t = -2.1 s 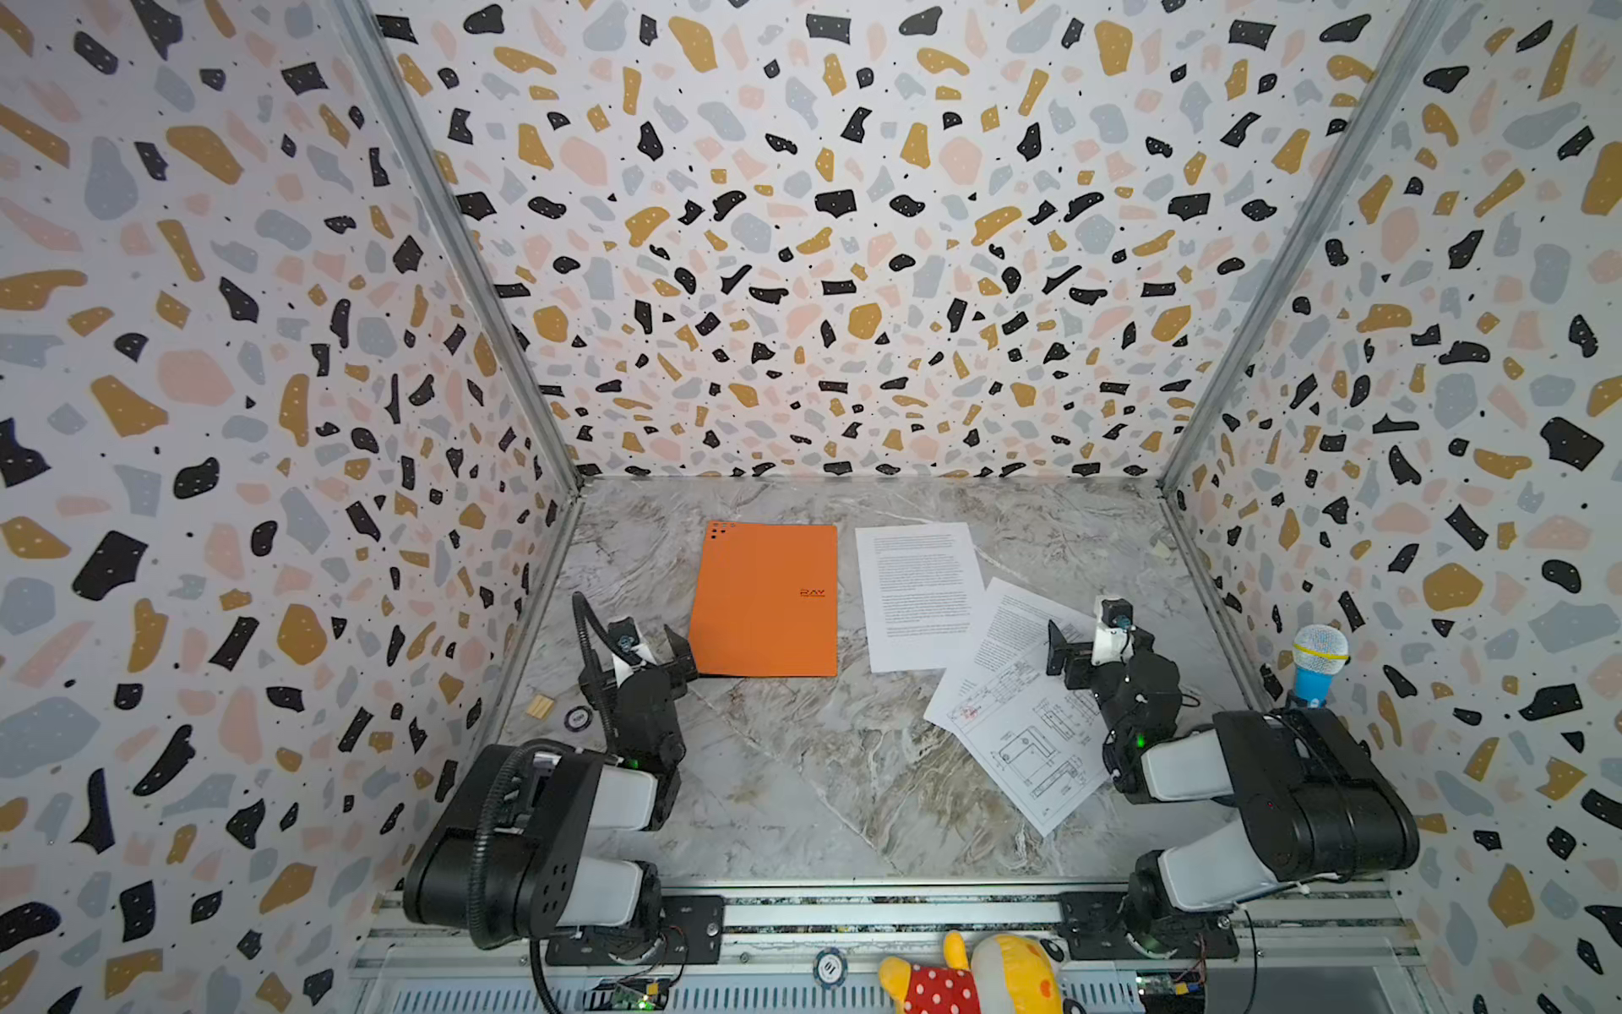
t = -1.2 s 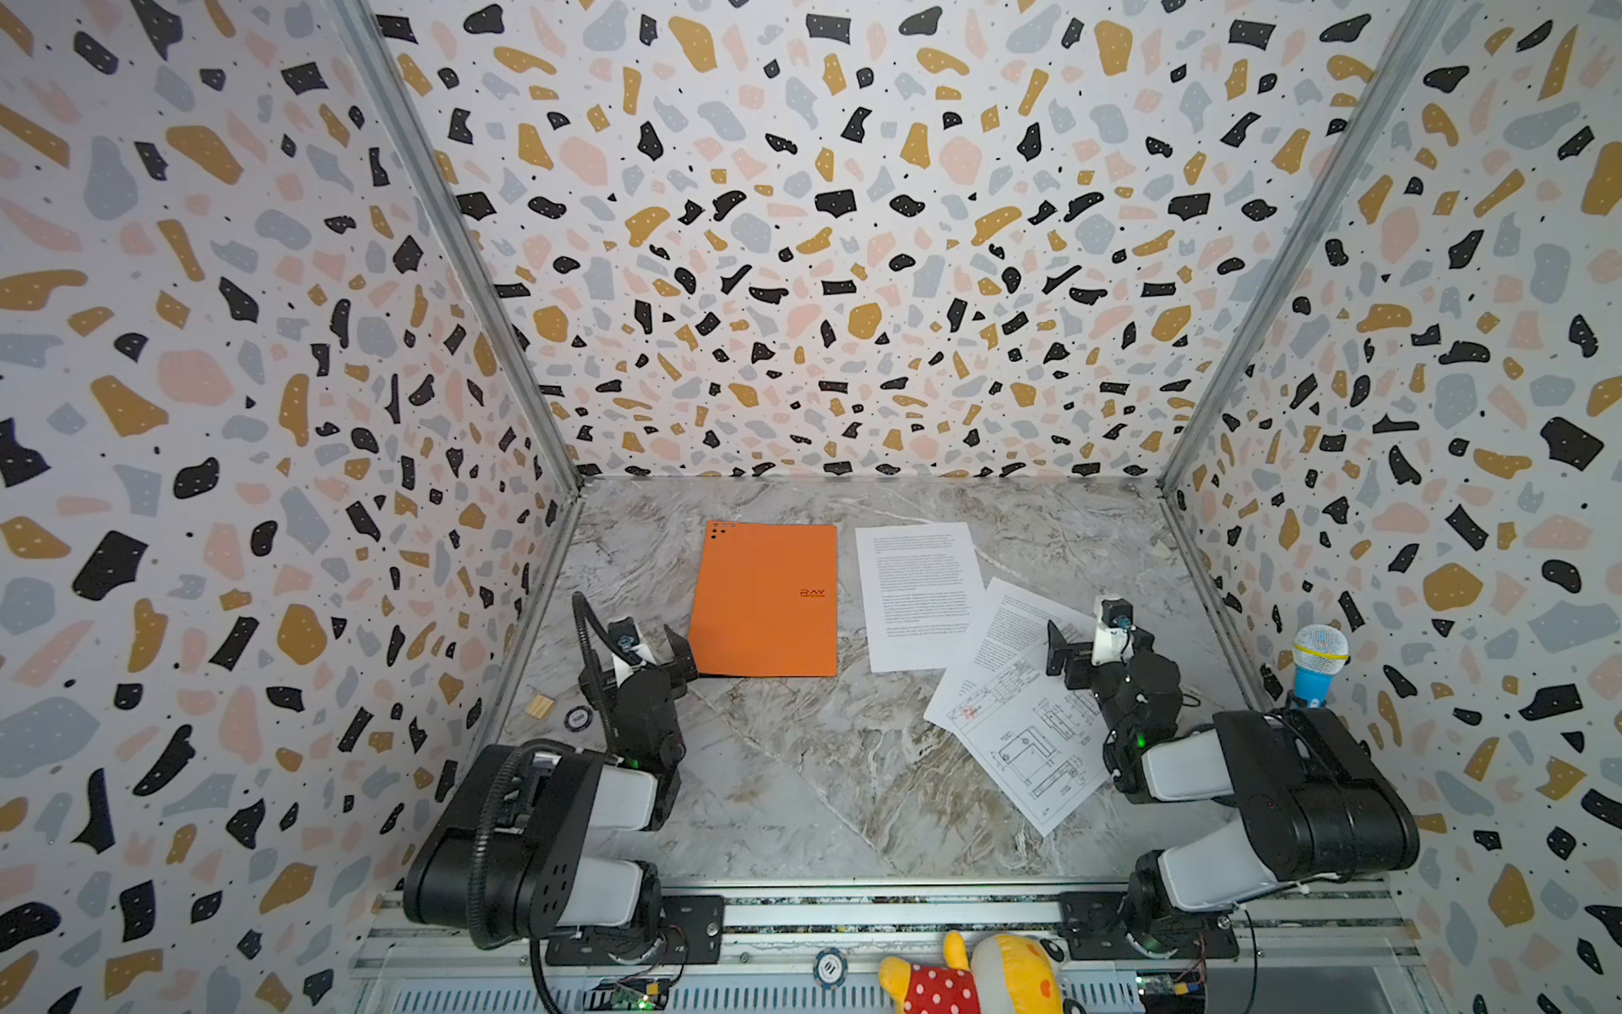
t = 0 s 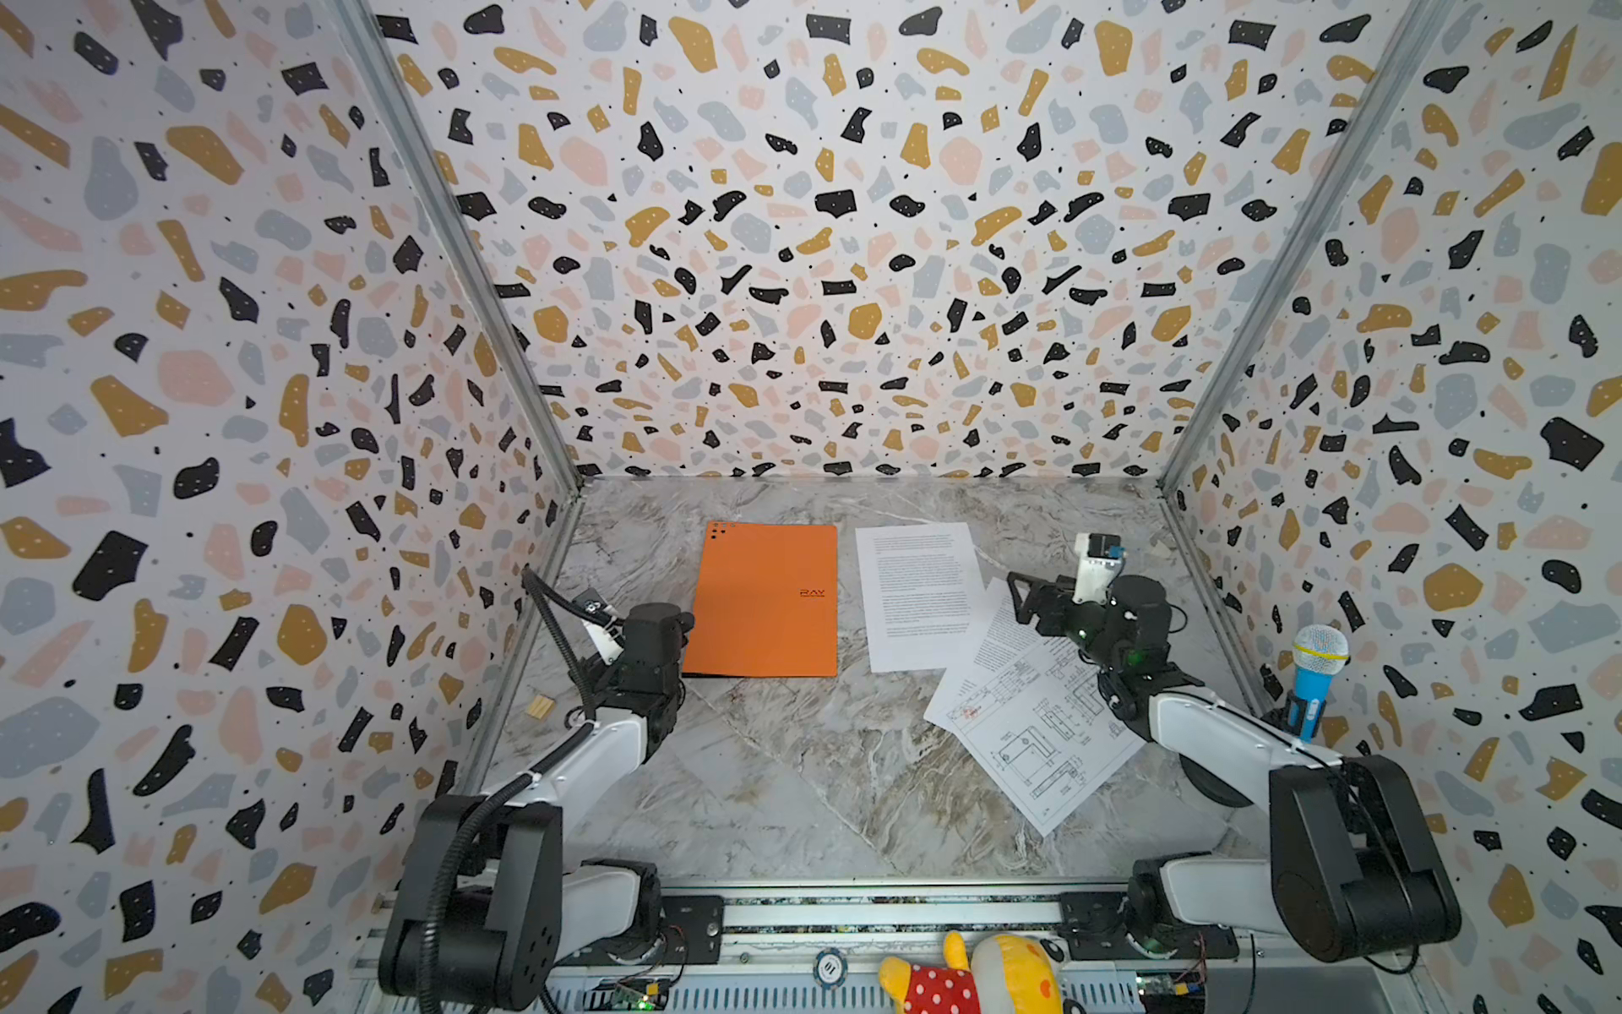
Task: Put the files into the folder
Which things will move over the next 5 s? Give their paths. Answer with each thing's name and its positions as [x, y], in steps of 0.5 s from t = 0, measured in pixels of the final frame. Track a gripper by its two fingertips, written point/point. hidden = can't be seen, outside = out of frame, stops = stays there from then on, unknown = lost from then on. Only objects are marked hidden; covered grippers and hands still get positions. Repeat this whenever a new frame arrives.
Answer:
orange folder with black inside: [763, 598] [763, 598] [763, 598] [763, 598] [770, 595] [781, 591] [781, 591] [796, 598] [799, 602] [816, 606] [823, 608]
robot's left gripper: [587, 659]/[644, 618] [637, 666]/[694, 633] [657, 654]/[714, 627] [676, 645]/[725, 624] [701, 645]/[747, 629] [702, 649]/[751, 631] [706, 642]/[755, 624] [724, 645]/[770, 630] [726, 663]/[772, 648] [748, 666]/[793, 655] [759, 663]/[805, 654]
robot's right gripper: [1009, 575]/[1053, 577] [910, 602]/[945, 601] [848, 614]/[874, 615] [830, 623]/[856, 626] [827, 623]/[852, 627] [829, 626]/[853, 630] [828, 619]/[855, 624] [842, 635]/[866, 642] [846, 624]/[867, 632] [855, 643]/[867, 648] [866, 636]/[869, 637]

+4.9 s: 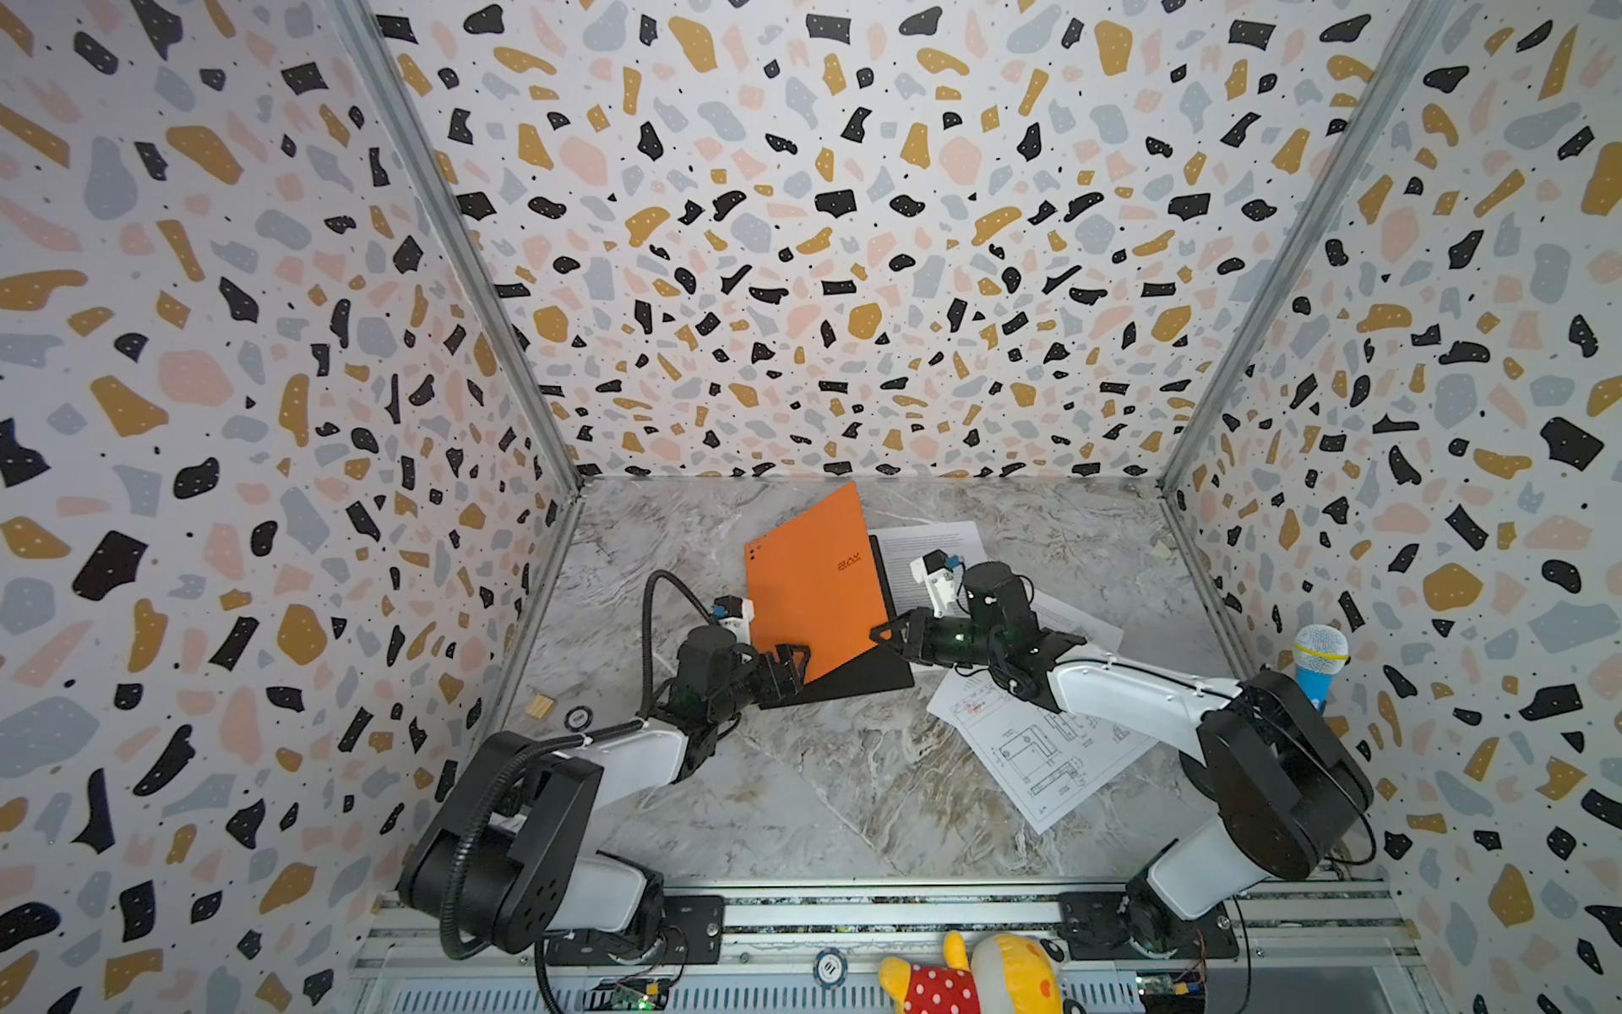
orange folder with black inside: [824, 608] [817, 608] [806, 608] [796, 611] [770, 611] [750, 625] [745, 629] [745, 629] [745, 629] [755, 629] [779, 626]
robot's left gripper: [764, 660]/[808, 652] [724, 641]/[772, 622] [677, 607]/[727, 578] [609, 561]/[665, 524] [581, 549]/[643, 510] [593, 550]/[655, 514] [692, 589]/[720, 574] [743, 592]/[760, 587] [748, 607]/[761, 604] [763, 607]/[769, 605] [791, 605]/[793, 605]
robot's right gripper: [868, 634]/[871, 635] [840, 627]/[846, 628] [782, 607]/[802, 608] [711, 622]/[739, 616] [663, 636]/[697, 626] [710, 624]/[743, 618] [779, 631]/[796, 631] [837, 654]/[857, 656] [860, 654]/[885, 657] [896, 649]/[921, 656] [908, 646]/[934, 654]

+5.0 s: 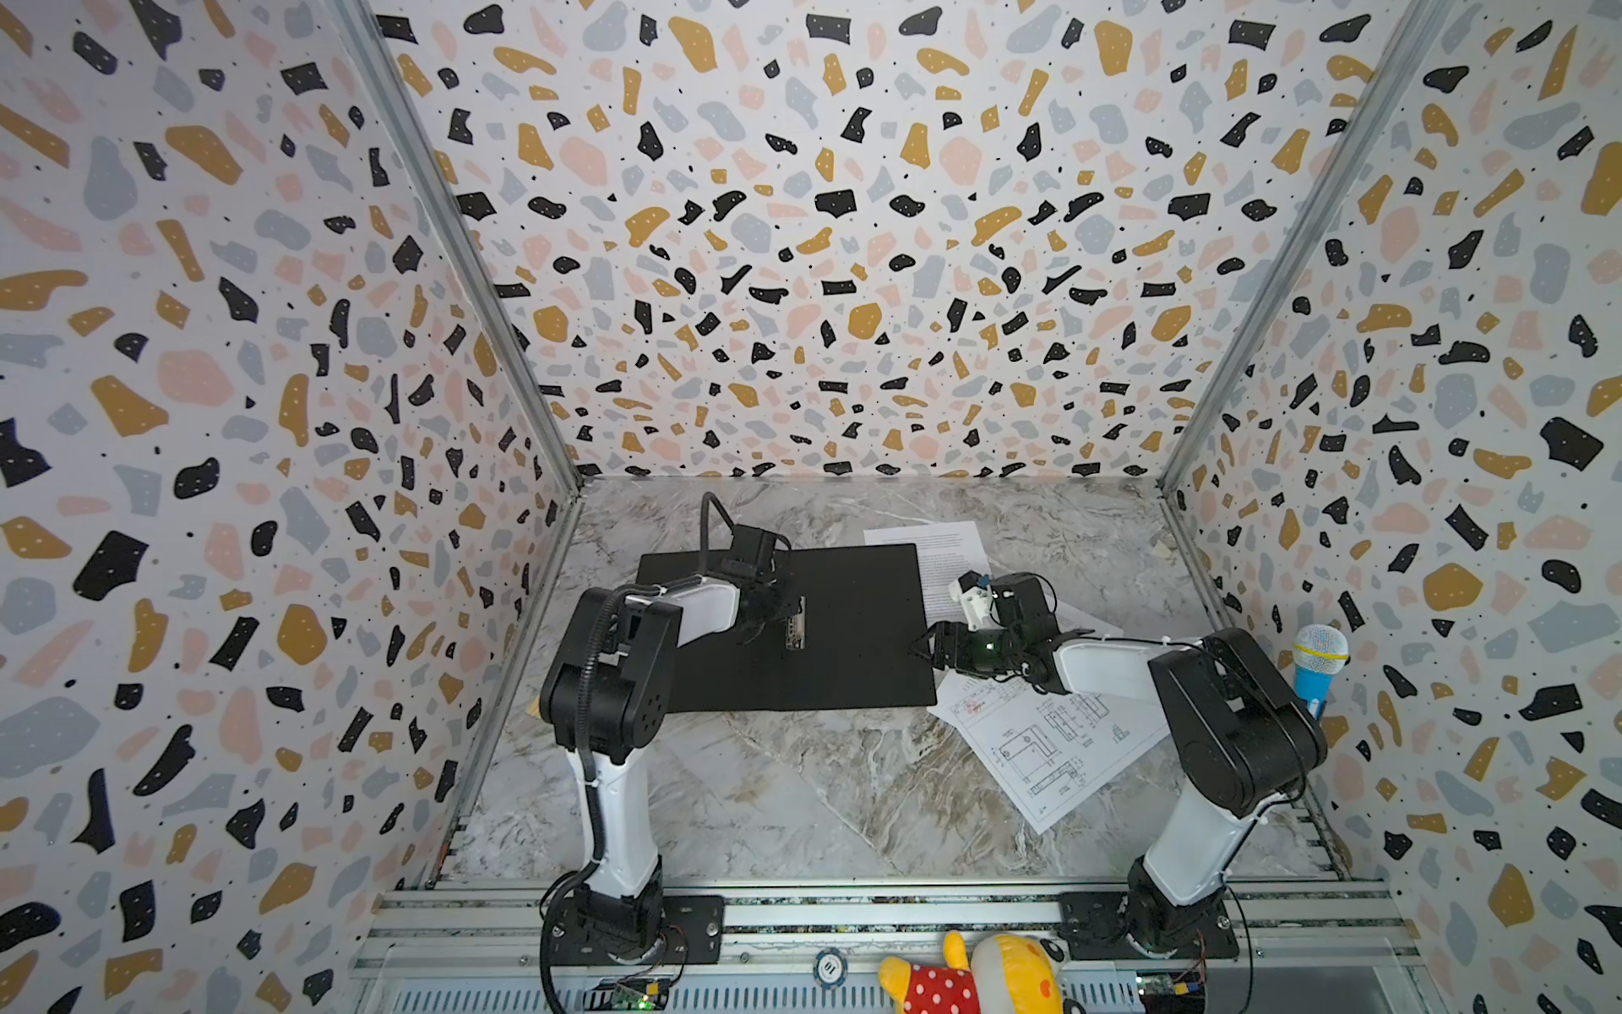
robot's right gripper: [908, 646]/[934, 653] [895, 644]/[920, 652] [827, 637]/[838, 641] [808, 639]/[815, 641] [802, 639]/[806, 641] [802, 638]/[804, 639] [805, 638]/[805, 639] [808, 640]/[808, 640] [813, 637]/[813, 637] [812, 636]/[812, 636] [814, 618]/[830, 624]

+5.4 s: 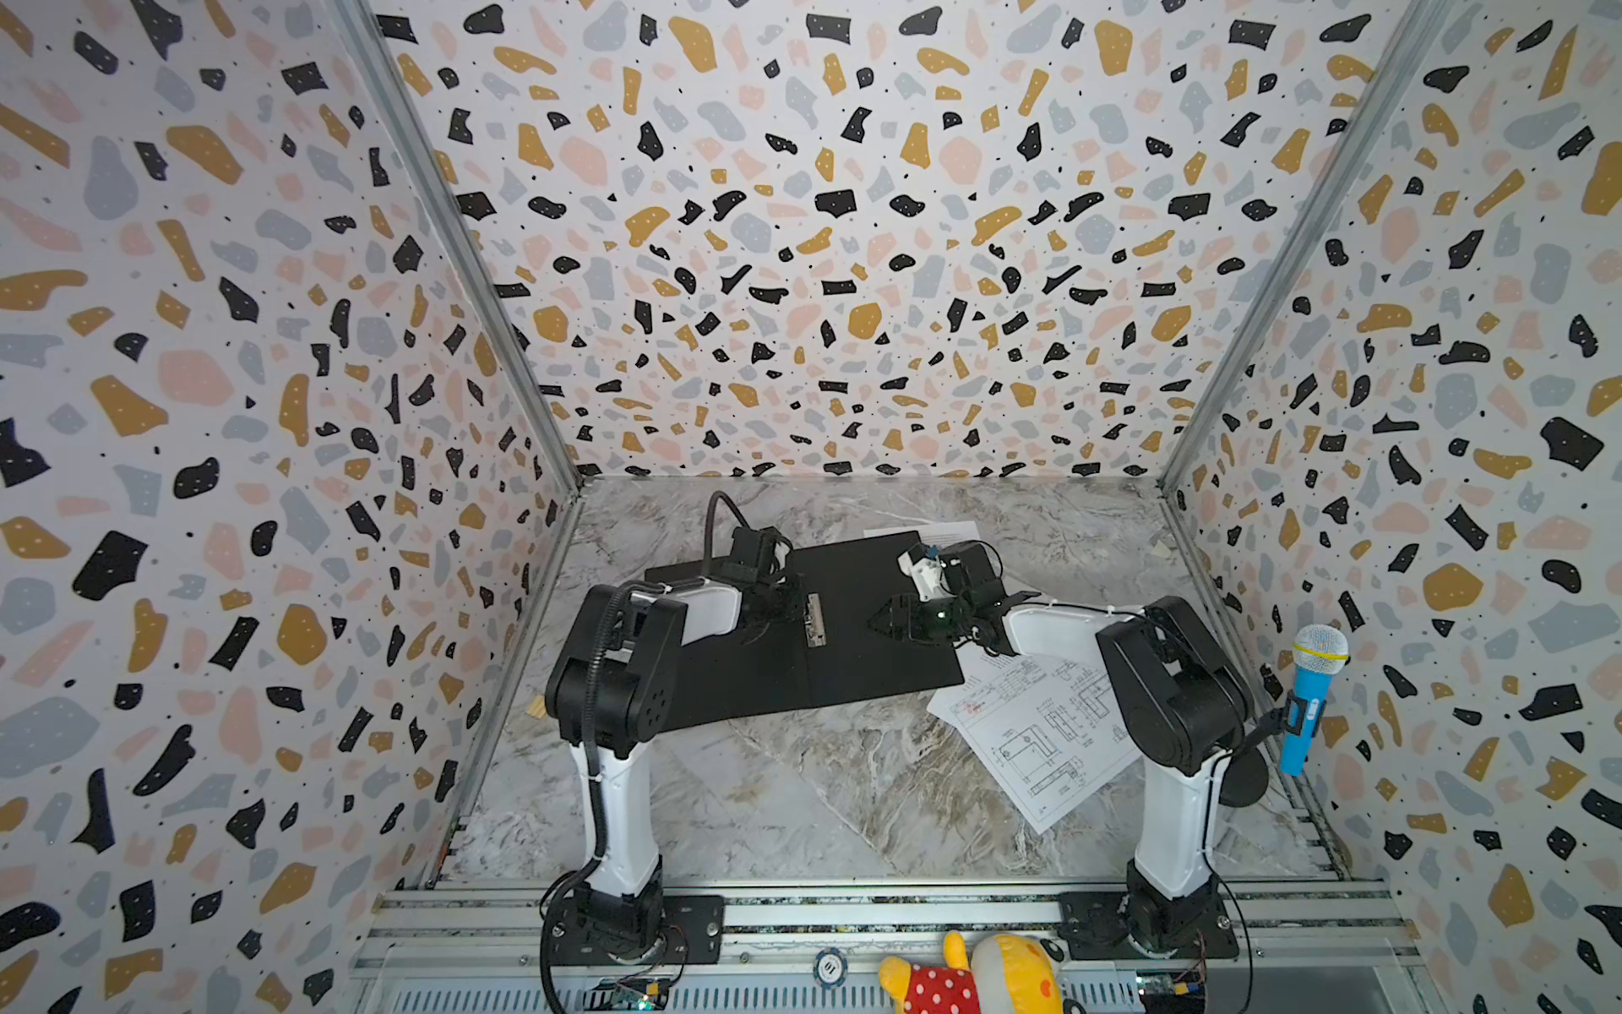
robot's left gripper: [807, 603]/[808, 603] [804, 603]/[811, 601] [785, 580]/[813, 571] [798, 623]/[832, 606] [824, 611]/[855, 594] [832, 574]/[863, 556] [823, 560]/[856, 544] [819, 558]/[855, 542] [874, 557]/[922, 553] [953, 619]/[1005, 637] [977, 647]/[1027, 674]
robot's right gripper: [866, 622]/[887, 626] [881, 630]/[903, 633] [879, 629]/[901, 633] [879, 628]/[901, 633] [879, 628]/[901, 633] [879, 627]/[901, 632] [878, 627]/[899, 632] [883, 629]/[908, 634] [959, 614]/[1005, 627] [1049, 664]/[1100, 692] [1085, 700]/[1135, 740]

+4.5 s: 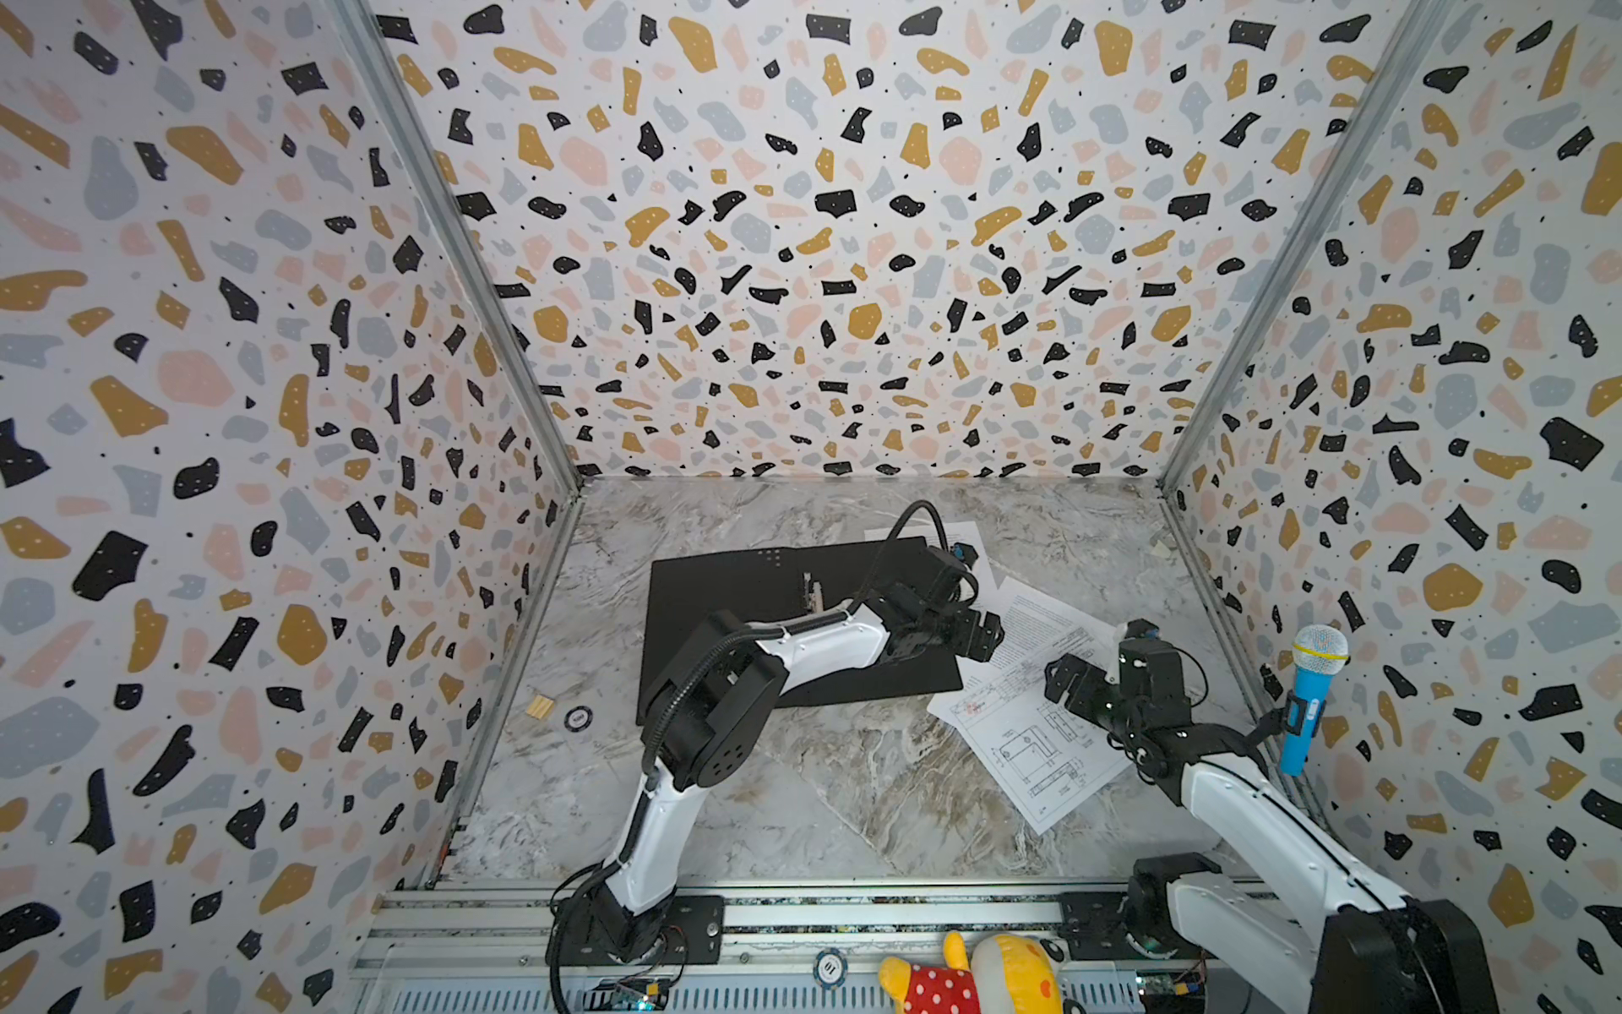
robot's left gripper: [953, 619]/[1005, 637] [977, 647]/[1026, 674] [973, 664]/[1021, 693] [979, 672]/[1026, 702] [977, 672]/[1024, 702] [987, 651]/[1036, 681] [986, 663]/[1032, 693] stops
robot's right gripper: [1048, 664]/[1100, 692] [1085, 700]/[1135, 740] [1083, 704]/[1129, 746] [1076, 692]/[1119, 734] [1075, 689]/[1115, 731] [1082, 691]/[1122, 733] [1083, 692]/[1123, 735] [1087, 705]/[1129, 750] [1087, 708]/[1130, 754] [1082, 705]/[1124, 750] [1077, 689]/[1114, 734]

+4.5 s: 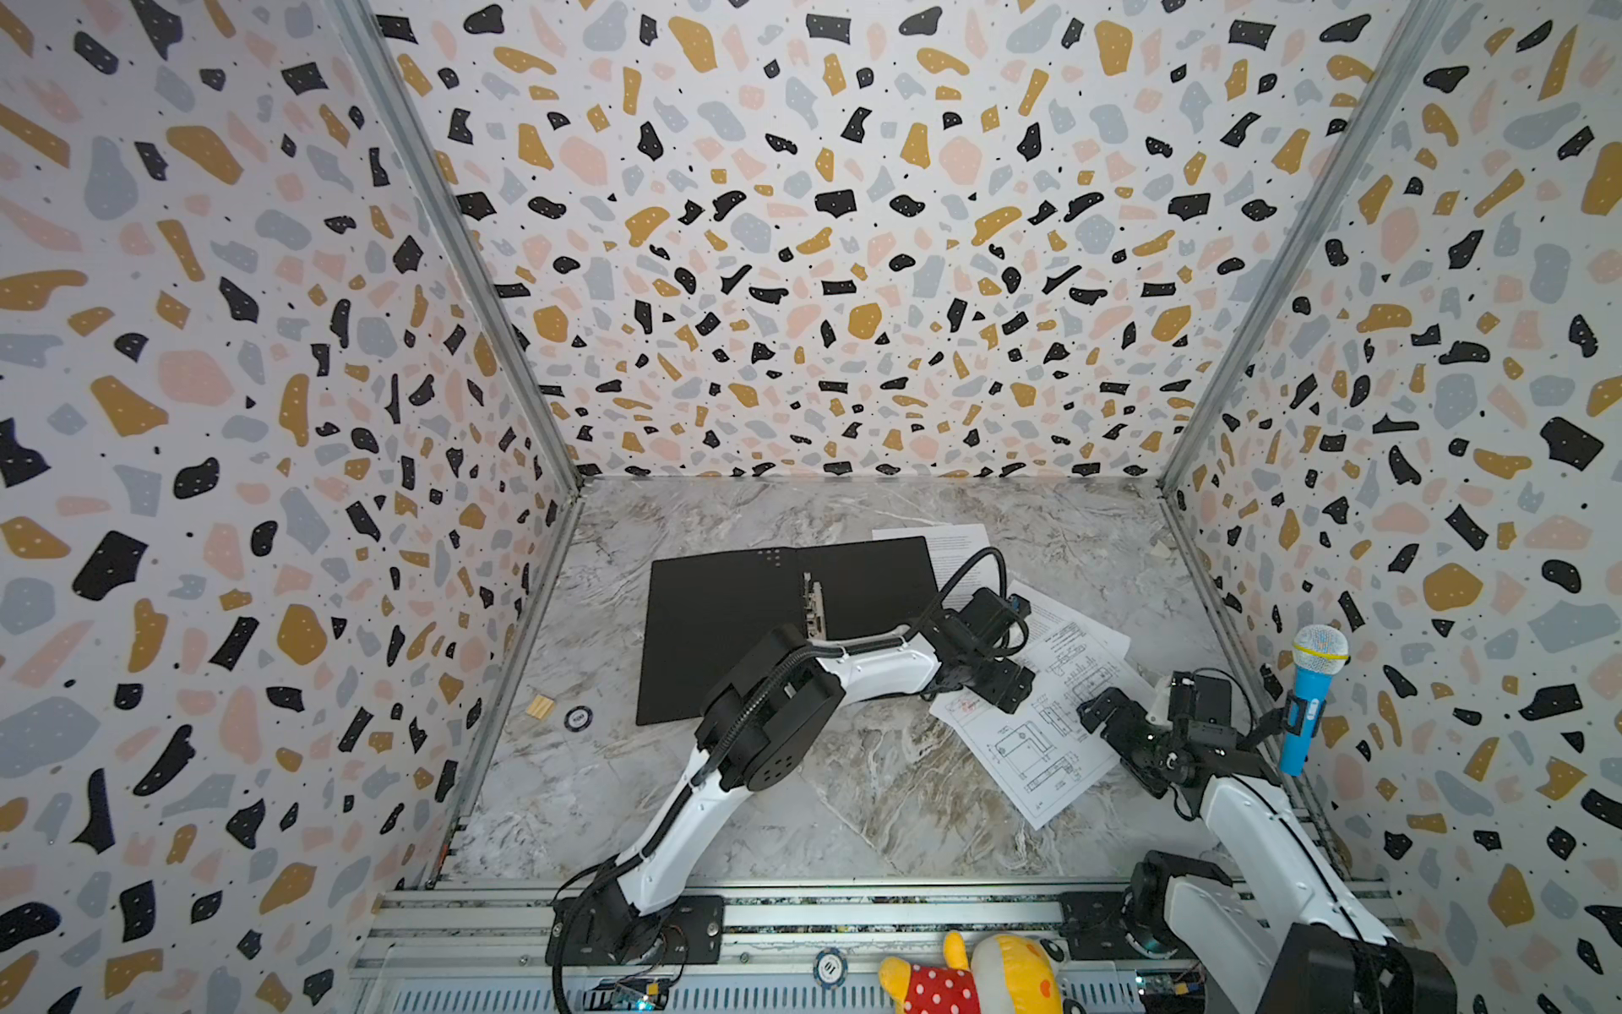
robot's left gripper: [989, 667]/[1034, 696] [995, 672]/[1039, 701] [1006, 679]/[1049, 705] [1011, 682]/[1054, 706] [1012, 684]/[1055, 707] [1012, 684]/[1054, 708] [1003, 688]/[1049, 706] [980, 754]/[1023, 758] [999, 805]/[1038, 798] [1003, 835]/[1037, 821] [1013, 822]/[1038, 805]
robot's right gripper: [1082, 705]/[1124, 750] [1077, 689]/[1114, 734] [1070, 682]/[1101, 725] stops

